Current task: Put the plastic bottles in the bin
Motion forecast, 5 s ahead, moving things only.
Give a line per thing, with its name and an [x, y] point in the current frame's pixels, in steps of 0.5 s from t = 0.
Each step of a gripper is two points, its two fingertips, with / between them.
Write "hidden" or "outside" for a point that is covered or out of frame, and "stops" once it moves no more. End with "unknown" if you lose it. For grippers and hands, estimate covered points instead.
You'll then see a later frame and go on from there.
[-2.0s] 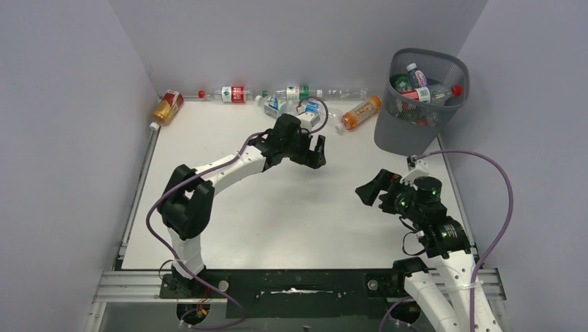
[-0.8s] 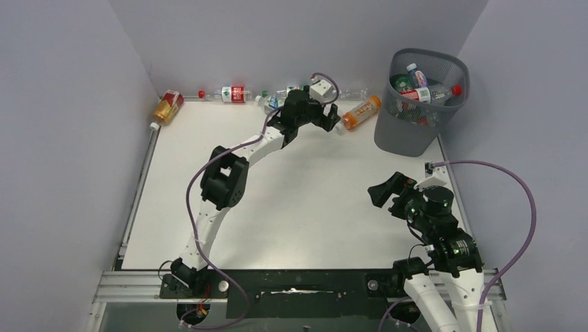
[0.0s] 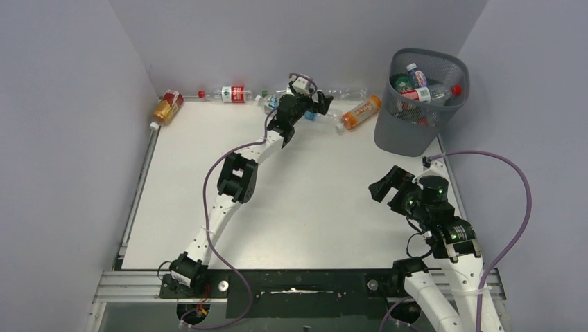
clear bottle with blue label: [318, 112] [318, 113] [311, 121] [308, 126] [306, 124] [307, 123] [308, 124] [309, 133] [313, 138] [325, 150] [333, 157]
robot's left gripper: [314, 90]/[332, 97] [309, 99]/[327, 107] [292, 130]/[310, 139] [291, 113]/[311, 121] [297, 109]/[316, 112] [295, 124]/[314, 123] [302, 133]/[314, 133] [297, 148]/[307, 148] [301, 157]/[310, 159] [316, 169]/[323, 173] [321, 172]/[328, 176]
robot's right gripper: [370, 186]/[394, 197] [371, 186]/[394, 197] [371, 188]/[393, 199] [370, 191]/[391, 202] [368, 192]/[389, 203] [368, 192]/[389, 203] [367, 194]/[388, 204] [362, 190]/[383, 200] [343, 165]/[360, 173] [334, 153]/[348, 161] [331, 149]/[343, 157]

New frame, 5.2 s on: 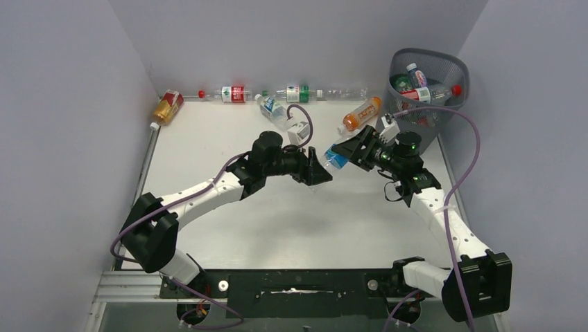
clear bottle with blue label: [335, 159] [381, 127] [427, 95] [445, 73] [436, 72] [427, 76] stops
robot's left gripper: [322, 172]/[331, 176] [314, 164]/[327, 170] [295, 152]/[308, 157] [296, 159]/[309, 163] [297, 162]/[310, 166] [305, 157]/[318, 159] [322, 135]/[336, 140] [332, 126]/[344, 135] [335, 125]/[346, 134] [337, 126]/[345, 132] [341, 123]/[345, 125]
robot's right gripper: [333, 149]/[342, 155] [355, 131]/[362, 136] [430, 82]/[438, 90] [456, 59]/[463, 69] [445, 44]/[457, 60] [446, 56]/[461, 73] [443, 87]/[459, 102] [409, 111]/[426, 124] [404, 121]/[423, 134] stops

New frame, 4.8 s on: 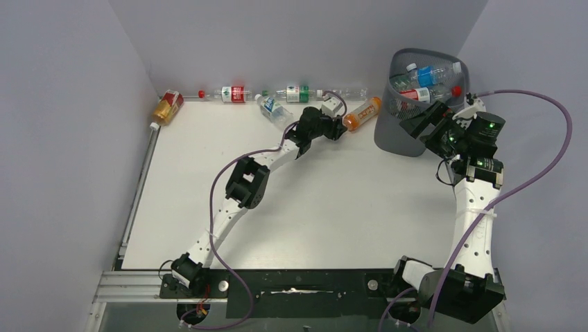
orange bottle with white cap: [360, 115] [361, 115] [359, 115] [356, 116] [351, 127] [346, 140] [341, 154] [343, 154] [349, 155] [358, 145] [353, 138]
robot's left gripper: [340, 123]/[345, 127] [338, 124]/[346, 129] [340, 124]/[345, 128] [337, 131]/[341, 134] [320, 148]/[324, 150] [324, 161]/[329, 164] [314, 173]/[319, 177] [315, 174]/[320, 177] [320, 175]/[325, 178] [330, 171]/[334, 173] [335, 171]/[339, 173]
robot's right gripper: [401, 123]/[420, 136] [401, 123]/[419, 136] [399, 126]/[417, 140] [398, 127]/[417, 140] [394, 131]/[412, 144] [386, 149]/[403, 159] [380, 161]/[397, 170] [378, 162]/[392, 171] [375, 158]/[385, 168] [365, 148]/[372, 159] [357, 137]/[364, 146]

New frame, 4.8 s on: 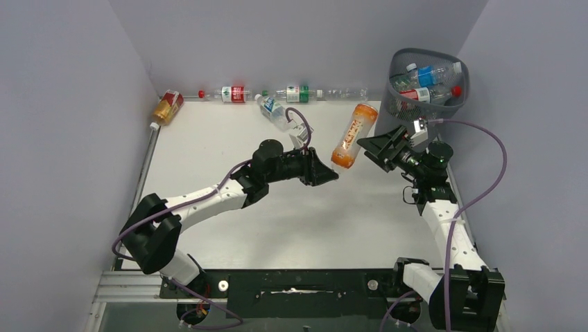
orange bottle with white cap: [354, 138] [352, 136] [354, 140] [357, 144] [374, 129] [426, 92] [457, 74] [458, 77] [453, 75] [445, 66] [438, 65]
robot's left gripper: [334, 173]/[337, 175] [336, 172]/[340, 174] [338, 177]/[341, 179] [340, 179]/[342, 181] [322, 159]/[331, 166] [296, 153]/[306, 159] [287, 152]/[296, 157] stops
robot's right gripper: [358, 141]/[365, 151] [358, 133]/[364, 142] [353, 132]/[360, 139] [350, 131]/[359, 137] [375, 109]/[384, 115] [450, 66]/[458, 76] [466, 49]/[471, 61] [457, 53]/[466, 64] [453, 50]/[459, 61] [444, 40]/[451, 52] [449, 38]/[458, 52]

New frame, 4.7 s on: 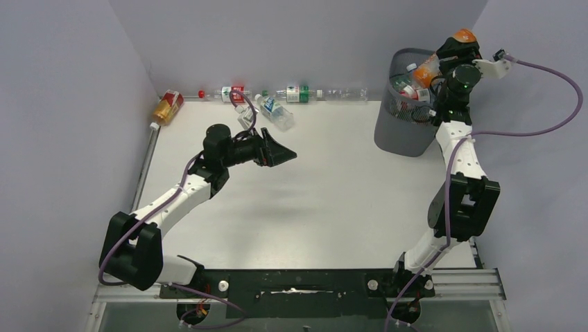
orange bottle with white cap: [442, 61] [435, 68] [428, 75] [428, 83] [427, 91] stops
robot's left gripper: [286, 152]/[295, 154] [285, 151]/[294, 154] [285, 152]/[294, 154] [285, 144]/[295, 146] [286, 122]/[299, 122] [271, 105]/[288, 99] [270, 109]/[287, 101] [270, 121]/[285, 114] [277, 82]/[294, 78] [271, 85]/[289, 84] [271, 102]/[285, 101]
robot's right gripper: [450, 40]/[458, 54] [441, 40]/[451, 54] [427, 58]/[443, 79] [456, 54]/[473, 78] [435, 70]/[454, 91] [373, 103]/[396, 114] [359, 136]/[381, 144] [355, 141]/[376, 147] [352, 146]/[372, 152] [348, 155]/[369, 162] [345, 163]/[365, 170]

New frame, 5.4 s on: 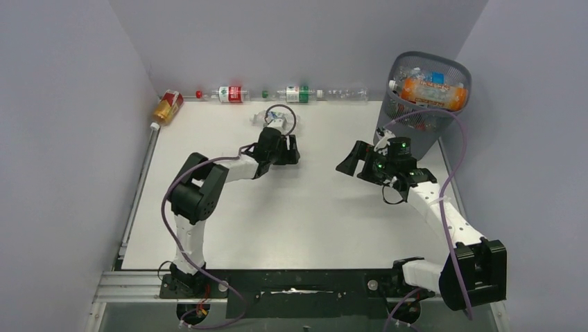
clear bottle with white and teal label: [273, 120] [273, 139] [276, 154] [283, 176] [286, 179] [287, 178] [287, 170] [287, 163] [290, 163] [290, 162] [289, 158]
robot's left gripper: [283, 154]/[297, 155] [270, 100]/[289, 97] [271, 137]/[288, 134] [283, 155]/[301, 155] [261, 175]/[281, 175] [258, 188]/[275, 186] [260, 188]/[275, 185] [263, 170]/[277, 167] [265, 156]/[279, 153] [252, 155]/[268, 151] [248, 158]/[264, 153]
robot's right gripper: [338, 168]/[357, 174] [337, 166]/[356, 172] [335, 167]/[354, 172] [327, 174]/[346, 179] [317, 185]/[337, 187] [309, 149]/[328, 150] [296, 162]/[311, 161] [291, 189]/[307, 184] [297, 165]/[319, 160] [285, 165]/[307, 160] [285, 166]/[307, 160]

